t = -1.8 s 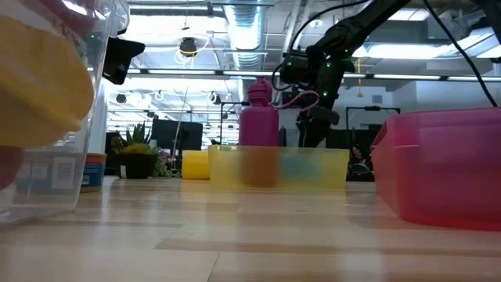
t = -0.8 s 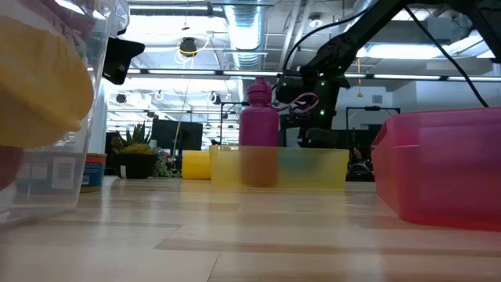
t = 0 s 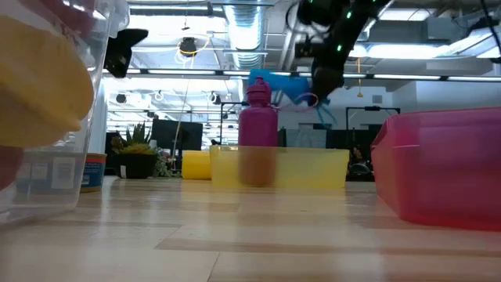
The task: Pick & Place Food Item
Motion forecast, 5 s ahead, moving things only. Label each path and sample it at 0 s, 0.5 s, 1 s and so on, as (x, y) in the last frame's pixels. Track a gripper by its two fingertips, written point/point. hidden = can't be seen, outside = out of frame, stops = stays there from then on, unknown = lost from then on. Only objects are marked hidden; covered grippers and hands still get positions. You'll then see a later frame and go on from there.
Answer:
blue water bottle: (283, 86) (279, 69) (276, 52) (270, 46) (258, 58) (249, 52) (239, 45) (225, 35) (227, 36) (236, 39) (230, 28)
robot's left gripper: (147, 34)/(131, 15) outside outside (196, 23)/outside (216, 60)/(210, 13) (220, 48)/outside (220, 47)/outside (217, 30)/outside (230, 30)/outside (238, 50)/(230, 14) (230, 22)/(229, 18)
robot's right gripper: (308, 108)/(309, 103) (311, 69)/(307, 57) (316, 37)/(308, 20) (303, 61)/(288, 40) (297, 60)/(282, 38) (295, 63)/(280, 41) (281, 54)/(266, 30) (265, 51)/(249, 26) (259, 57)/(245, 34) (261, 58)/(247, 37) (259, 13)/outside

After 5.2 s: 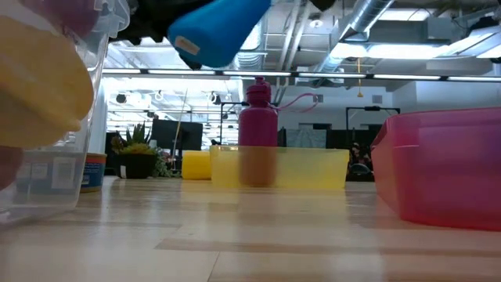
blue water bottle: (224, 20) (193, 13) (206, 21) (210, 21) (211, 17) (213, 25) (213, 27) (210, 29) (216, 42) (232, 13) (264, 31)
robot's left gripper: (223, 8)/(221, 5) (186, 9)/(185, 7) (201, 23)/(201, 22) (207, 26)/(207, 26) (206, 18)/(206, 18) (208, 25)/(208, 25) (209, 32)/(209, 31) (198, 27)/(193, 16) (166, 20)/outside (166, 23)/(151, 1) (166, 23)/(151, 2)
robot's right gripper: outside outside outside outside outside outside/(218, 6) outside/(206, 4) outside/(205, 1) outside/(202, 13) outside outside/(260, 1)

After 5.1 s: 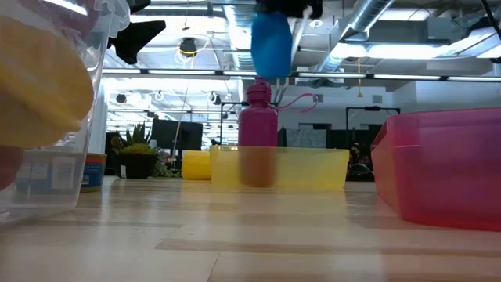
blue water bottle: (272, 38) (288, 88) (296, 106) (304, 123) (307, 128) (304, 136) (300, 144) stops
robot's right gripper: (254, 8)/(267, 12) (273, 64)/(286, 67) (291, 95)/(304, 98) (294, 103)/(306, 106) (290, 100)/(303, 104) (288, 110)/(301, 114) (284, 117)/(298, 121) (281, 117)/(300, 122) (280, 108)/(299, 113) (279, 93)/(298, 99) (277, 85)/(296, 91)

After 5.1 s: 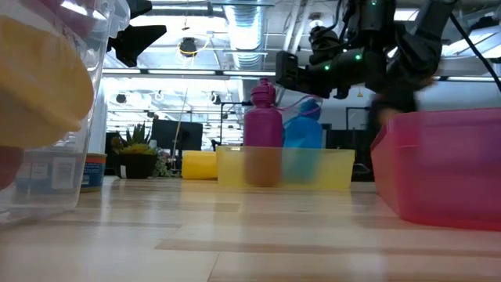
blue water bottle: (302, 143) (300, 155) (297, 167) stops
magenta water bottle: (263, 136) (258, 136) (254, 136) stops
translucent yellow bin: (285, 168) (285, 168) (285, 168) (285, 168) (285, 168) (285, 168) (285, 168) (285, 168) (286, 168) (293, 168) (295, 168)
robot's left gripper: (167, 28)/(153, 7) (167, 28)/(153, 7) (167, 29)/(153, 8) (167, 30)/(153, 6) (191, 47)/(188, 31) (192, 67)/(190, 53) (190, 74)/(187, 63) stops
robot's right gripper: (275, 84)/(294, 90) (273, 78)/(289, 82) (293, 70)/(308, 72) (296, 95)/(309, 104) (304, 107)/(313, 109) (314, 116)/(321, 127) (332, 122)/(331, 126) (323, 147)/(316, 143) (326, 154)/(319, 150) (324, 167)/(317, 162) (319, 159)/(319, 159)

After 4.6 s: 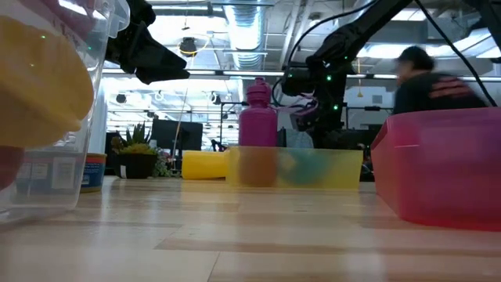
magenta water bottle: (258, 136) (252, 136) (252, 136) (252, 136) (252, 136) (272, 134) (275, 134) (275, 134) (273, 133) (272, 132) (269, 132)
translucent yellow bin: (294, 168) (295, 168) (295, 168) (295, 168) (295, 168) (302, 168) (308, 168) (308, 168) (307, 168) (306, 168) (303, 168)
robot's right gripper: (323, 166)/(317, 161) (320, 158)/(320, 157) (325, 165)/(315, 157) (322, 164)/(315, 158) (321, 165)/(315, 160) (328, 175)/(325, 173) (325, 133)/(325, 133) (322, 122)/(321, 123) (324, 150)/(312, 150) (321, 158)/(304, 158) (318, 160)/(308, 157)

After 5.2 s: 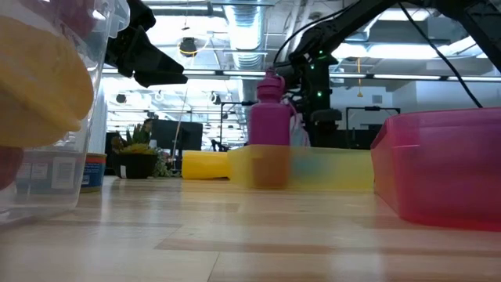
blue water bottle: (298, 168) (298, 168) (298, 168) (298, 168) (301, 168) (305, 166) (308, 164) (333, 149) (329, 144) (327, 139) (327, 137)
robot's right gripper: (320, 157)/(314, 154) (311, 149)/(310, 145) (309, 146)/(309, 147) (310, 148)/(309, 148) (313, 160)/(312, 158) (312, 152)/(312, 152) (317, 128)/(317, 128) (313, 92)/(313, 92) (310, 86)/(310, 86) (312, 74)/(312, 74) (319, 68)/(319, 68)

